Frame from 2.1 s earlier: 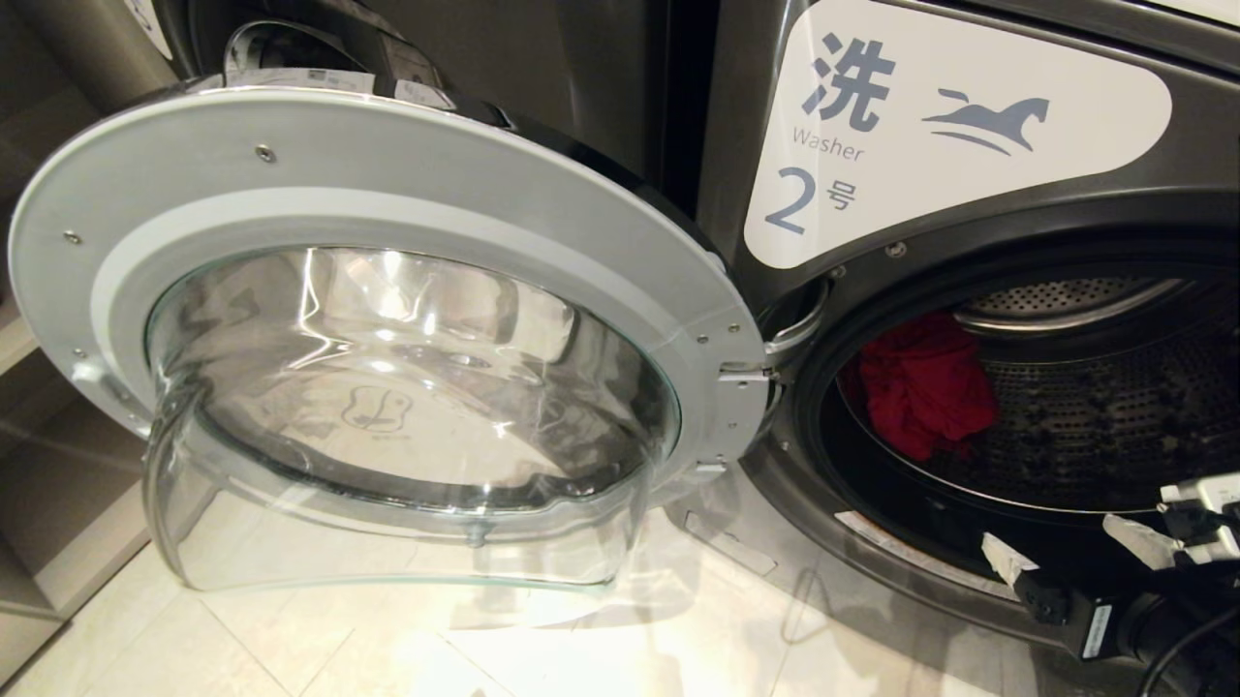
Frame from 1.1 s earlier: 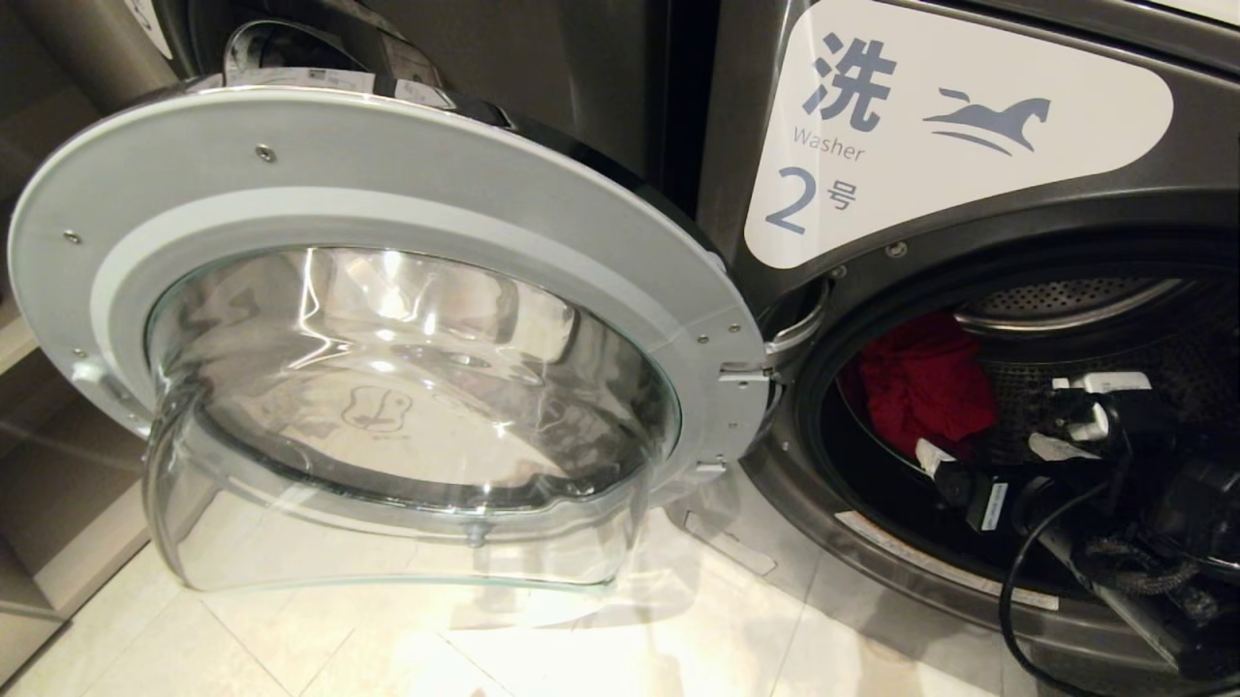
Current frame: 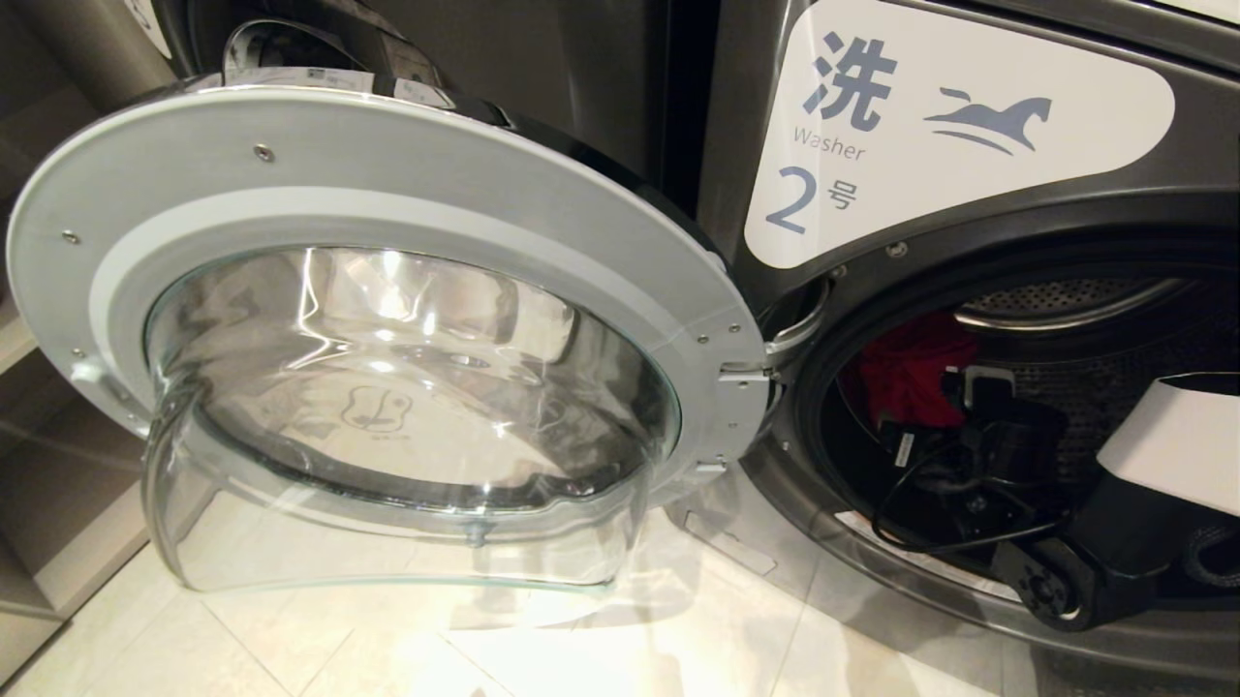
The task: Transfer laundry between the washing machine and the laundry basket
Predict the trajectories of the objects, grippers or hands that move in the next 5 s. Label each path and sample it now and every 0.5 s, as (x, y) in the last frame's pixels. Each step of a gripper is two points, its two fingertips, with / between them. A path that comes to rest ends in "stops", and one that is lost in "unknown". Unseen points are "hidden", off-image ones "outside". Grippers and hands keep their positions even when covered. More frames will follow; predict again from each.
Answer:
right gripper: (882, 418)/(961, 403) (878, 391)/(947, 382) (885, 362)/(938, 356) (889, 377)/(938, 361) (893, 391)/(939, 366) (895, 400)/(939, 370) (893, 399)/(938, 370) (894, 392)/(917, 376) (894, 380)/(907, 371) (896, 365)/(910, 357) (912, 370)/(926, 362)

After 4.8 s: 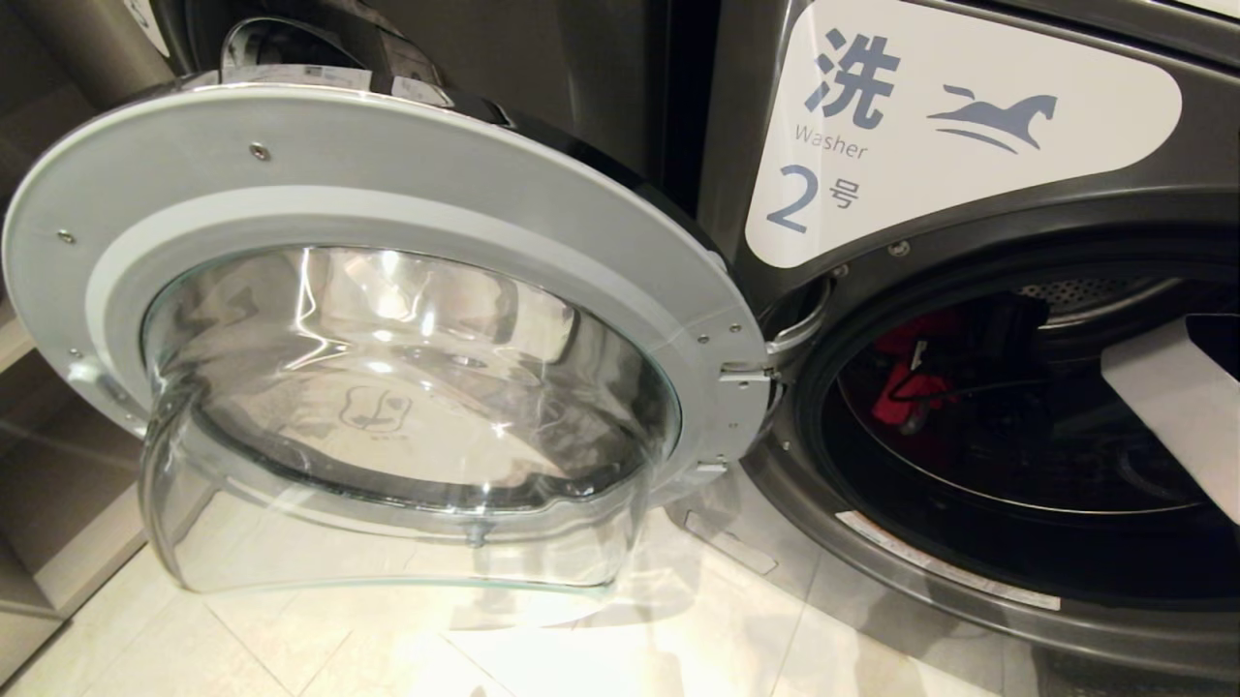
red cloth: (918, 368) (929, 374) (944, 374) (966, 395) (994, 427) (1055, 417) (1109, 398) (1119, 398) (1114, 402) (1087, 403) (1056, 436)
round washer door with glass window: (387, 337) (387, 337) (387, 337) (387, 337) (387, 337) (387, 337) (387, 337) (387, 337) (387, 337) (334, 348) (186, 472)
right gripper: (905, 360)/(918, 352) (924, 384)/(937, 376) (944, 397)/(957, 387) (978, 424)/(992, 414) (1014, 461)/(1027, 449) (1076, 457)/(1090, 445) (1182, 423)/(1196, 410) (1223, 414)/(1234, 400) (1219, 406)/(1231, 392) (1192, 412)/(1205, 398) (1209, 429)/(1223, 415)

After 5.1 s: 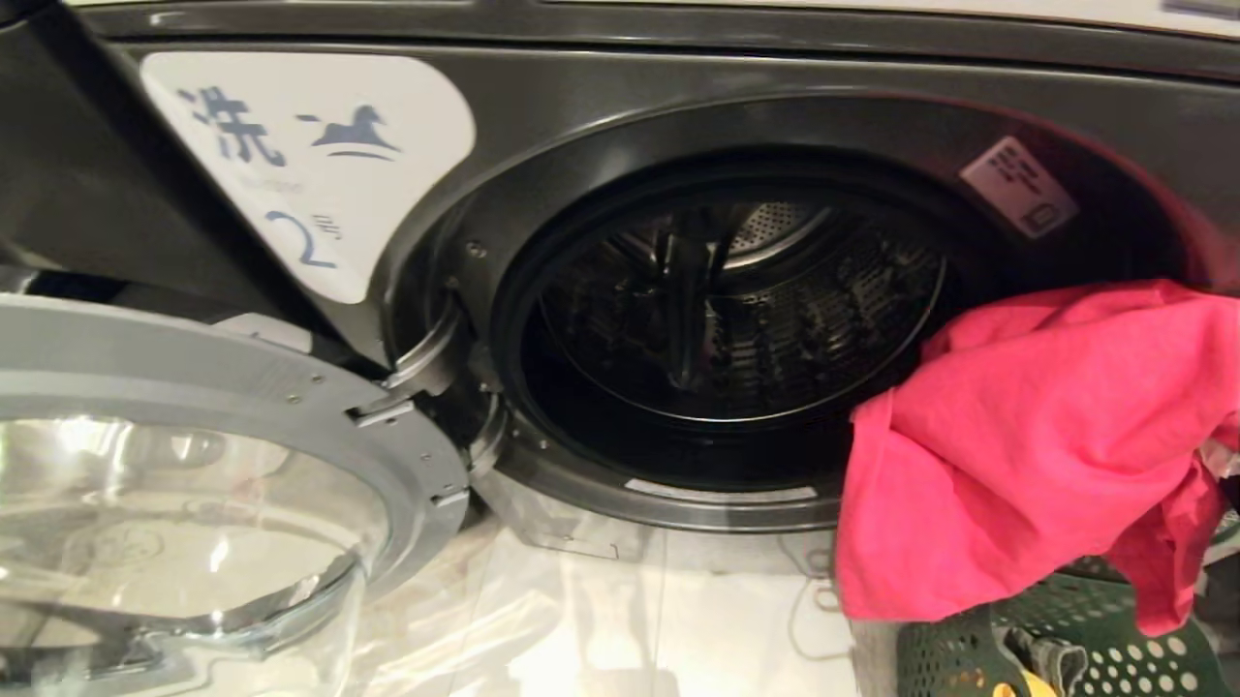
red cloth: (1048, 445) (1057, 430) (1036, 444) (959, 526) (924, 519) (827, 571) (827, 571) (829, 572) (854, 583) (932, 613) (936, 616)
round washer door with glass window: (145, 507) (101, 604) (68, 665) (70, 662) (70, 662) (70, 662) (70, 662) (71, 661) (87, 645) (107, 611) (108, 612)
right gripper: (1215, 434)/(1228, 420) (1183, 431)/(1197, 418) (1122, 454)/(1136, 441) (1013, 525)/(1027, 512) (983, 504)/(1003, 490) (961, 495)/(1028, 466) (963, 498)/(1050, 461) (992, 530)/(1094, 472) (1000, 525)/(1108, 461) (1005, 512)/(1115, 443) (1052, 527)/(1172, 456)

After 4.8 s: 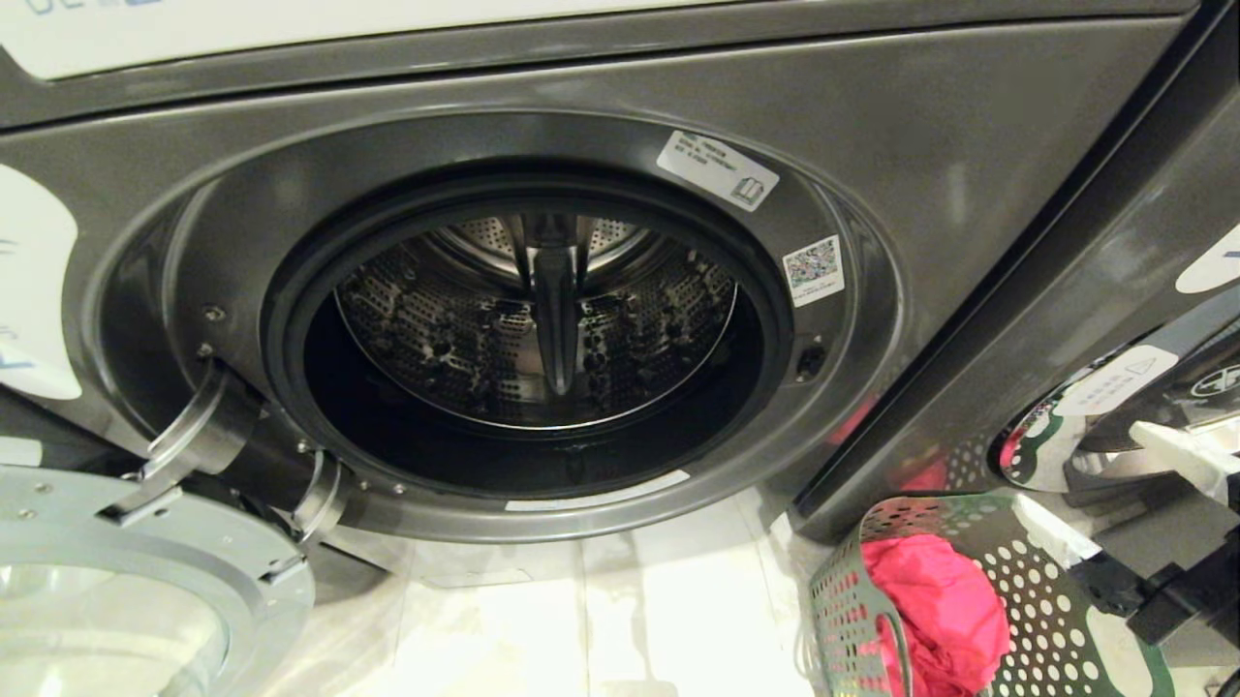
red cloth: (936, 616) (936, 616) (936, 616) (936, 616) (936, 616) (936, 616) (929, 626) (922, 640) (918, 651) (916, 654) (929, 658)
round washer door with glass window: (108, 612) (108, 612) (108, 612) (108, 612) (108, 612) (108, 612) (114, 603) (119, 590) (124, 580) (126, 577) (136, 567)
right gripper: (1013, 498)/(1133, 426) (1110, 570)/(1230, 502) outside outside outside outside outside outside outside outside outside

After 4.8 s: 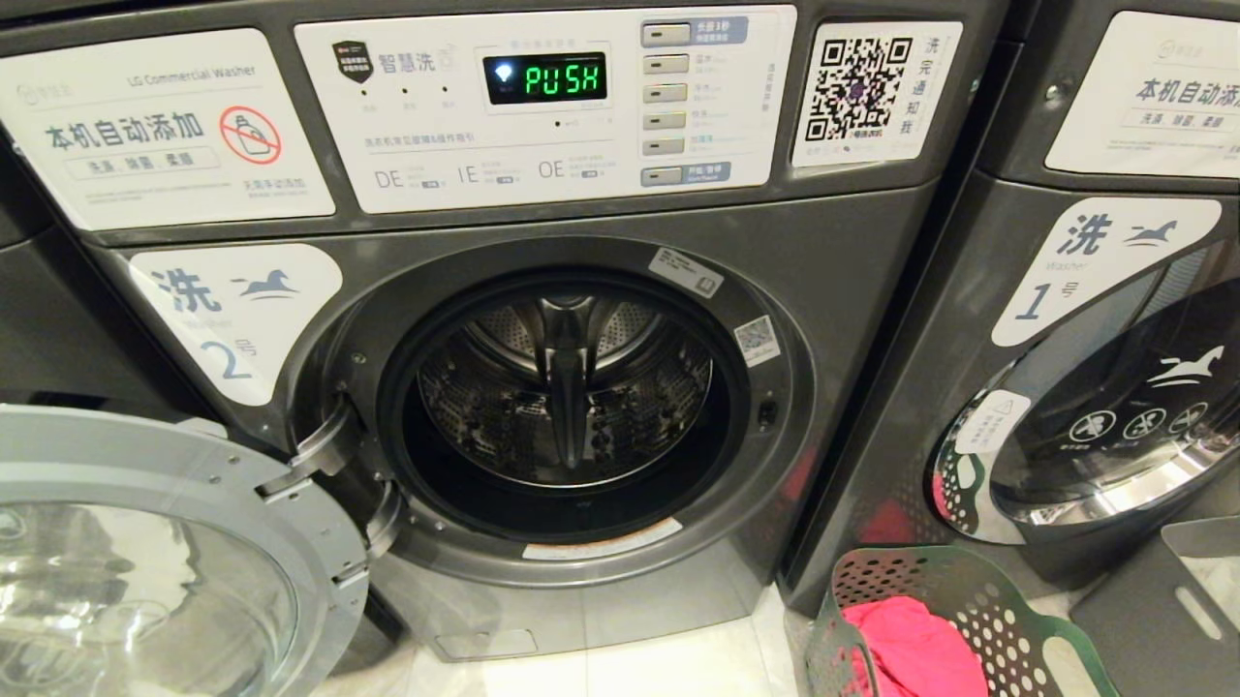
red cloth: (916, 654) (948, 664) (967, 670) hidden (1043, 678) (1027, 657) stops
round washer door with glass window: (126, 577) (150, 553) (206, 512) (279, 457) (322, 406) (361, 360) (368, 350) stops
left gripper: outside outside outside outside outside outside outside outside outside (114, 142)/(107, 130) (140, 162)/(134, 151)

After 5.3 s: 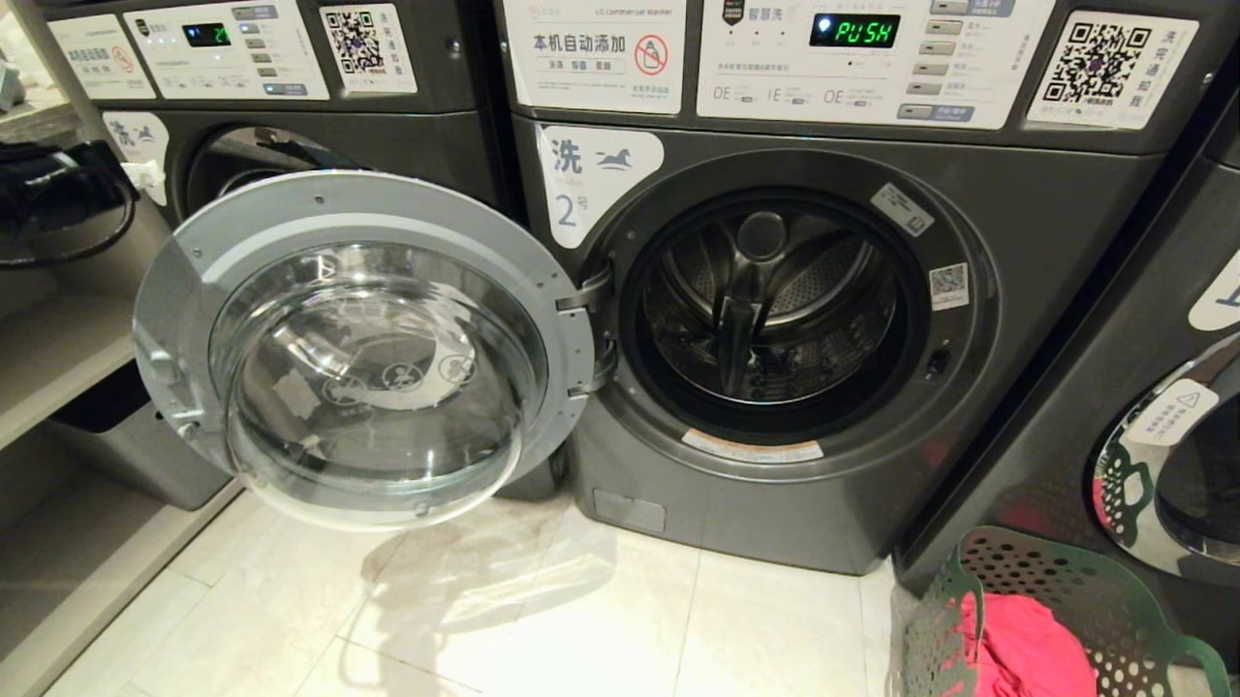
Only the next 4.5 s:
round washer door with glass window: (364, 348) (364, 348) (364, 356) (379, 388) (428, 447) (602, 468) (735, 440) (758, 390) (781, 340) (787, 327)
left gripper: (161, 178)/(155, 167) (182, 202)/(176, 190) (195, 225)/(189, 213) (235, 236)/(230, 224) (341, 247)/(337, 234) (541, 255)/(537, 241) outside outside outside outside

